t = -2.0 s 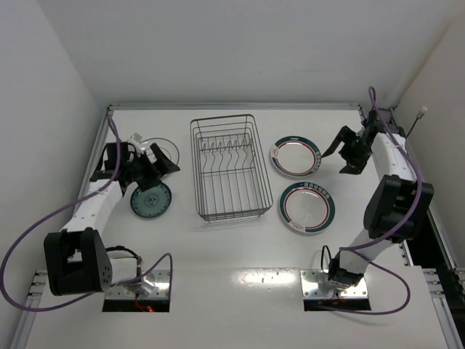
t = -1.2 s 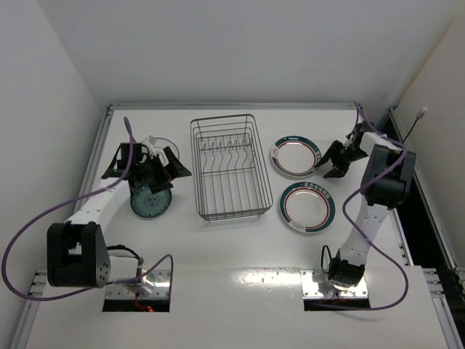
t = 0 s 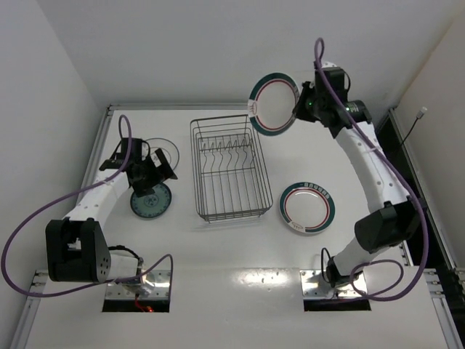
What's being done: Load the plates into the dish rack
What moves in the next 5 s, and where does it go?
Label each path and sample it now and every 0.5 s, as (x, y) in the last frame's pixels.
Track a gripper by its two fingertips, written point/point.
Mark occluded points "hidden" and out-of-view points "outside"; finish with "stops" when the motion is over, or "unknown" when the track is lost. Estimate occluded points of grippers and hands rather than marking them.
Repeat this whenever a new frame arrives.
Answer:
green and red rimmed plate: (274, 104) (263, 132) (255, 135) (252, 139) (250, 142) stops
green and red rimmed plate: (307, 207) (307, 207) (307, 207) (307, 207) (307, 207) (307, 207) (307, 207) (308, 205) (321, 162) (284, 106) (251, 122)
robot's left gripper: (158, 190)/(178, 177) (156, 191)/(176, 177) (147, 191)/(169, 177) (144, 185)/(162, 168) (150, 178)/(167, 161) (151, 171)/(168, 154) (154, 177)/(171, 161) (154, 177)/(171, 161) (153, 179)/(171, 163) (150, 177)/(168, 161) (148, 180)/(166, 164)
robot's right gripper: (296, 110)/(296, 110) (280, 132)/(280, 132) (267, 128)/(267, 128) (260, 139)/(260, 139) (254, 153)/(261, 152) (322, 149)/(346, 158) (330, 210)/(348, 226) (317, 224)/(319, 228) (335, 171)/(335, 171) (304, 114)/(304, 114) (266, 119)/(266, 119)

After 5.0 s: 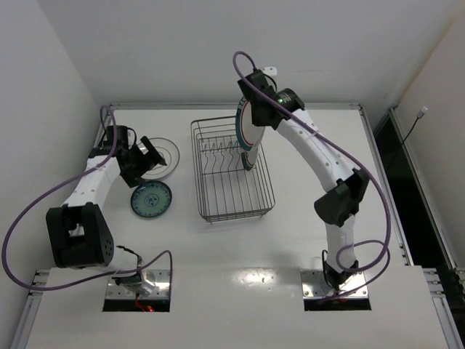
green and red rimmed plate: (251, 122) (248, 123) (243, 140) (243, 144) stops
white plate with thin dark rim: (155, 159) (155, 159) (155, 159) (155, 159) (155, 159) (155, 159) (160, 150) (177, 125) (216, 140) (235, 129) (236, 132)
robot's left gripper: (148, 180)/(166, 164) (148, 181)/(166, 165) (144, 185)/(163, 169) (137, 191)/(154, 173) (133, 185)/(144, 166) (137, 170)/(141, 163) (143, 156)/(143, 156) (161, 138)/(161, 138) (192, 150)/(192, 150) (168, 159)/(178, 147) (132, 201)/(148, 187)
robot's right gripper: (265, 118)/(265, 118) (260, 121)/(260, 121) (247, 143)/(247, 143) (235, 141)/(253, 136) (245, 126)/(270, 119) (252, 143)/(276, 134) (259, 145)/(284, 137) (235, 147)/(255, 145) (222, 146)/(227, 148) (244, 131)/(246, 131) (243, 132)/(245, 131)

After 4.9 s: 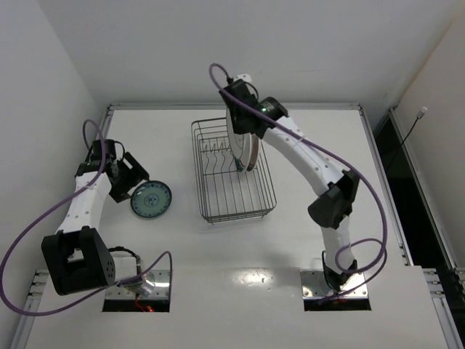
white plate with thin dark rim: (236, 129) (238, 141) (238, 145) stops
small blue patterned plate: (151, 199) (151, 199) (151, 199) (151, 199) (150, 202) (150, 202) (150, 202) (153, 194) (159, 177) (181, 153) (210, 152)
robot's left gripper: (134, 194)/(149, 180) (130, 204)/(145, 190) (136, 208)/(151, 194) (145, 213)/(158, 199) (154, 213)/(162, 202) (133, 199)/(145, 185) (136, 225)/(146, 209) (156, 218)/(156, 216) (156, 197)/(156, 197) (169, 166)/(169, 166) (199, 167)/(199, 167)
robot's right gripper: (243, 125)/(244, 125) (243, 135)/(245, 134) (241, 143)/(242, 142) (232, 139)/(245, 137) (228, 109)/(246, 108) (242, 124)/(260, 125) (244, 122)/(261, 123) (257, 118)/(275, 120) (262, 122)/(280, 124) (234, 145)/(243, 151) (215, 153)/(223, 158)

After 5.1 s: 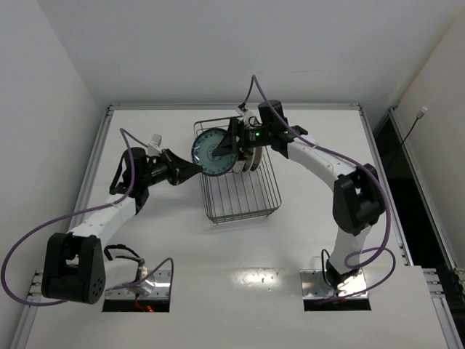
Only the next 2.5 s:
small blue patterned plate: (215, 152) (232, 120) (235, 139) (235, 152) stops
robot's left gripper: (203, 167)/(203, 167) (165, 166)/(178, 152) (151, 193)/(165, 178) (149, 195)/(164, 181) (149, 192)/(164, 178) (150, 168)/(166, 157)
robot's right gripper: (215, 155)/(223, 159) (235, 127)/(236, 127) (241, 146)/(242, 145) (235, 152)/(236, 152) (223, 151)/(237, 149) (248, 124)/(275, 124)

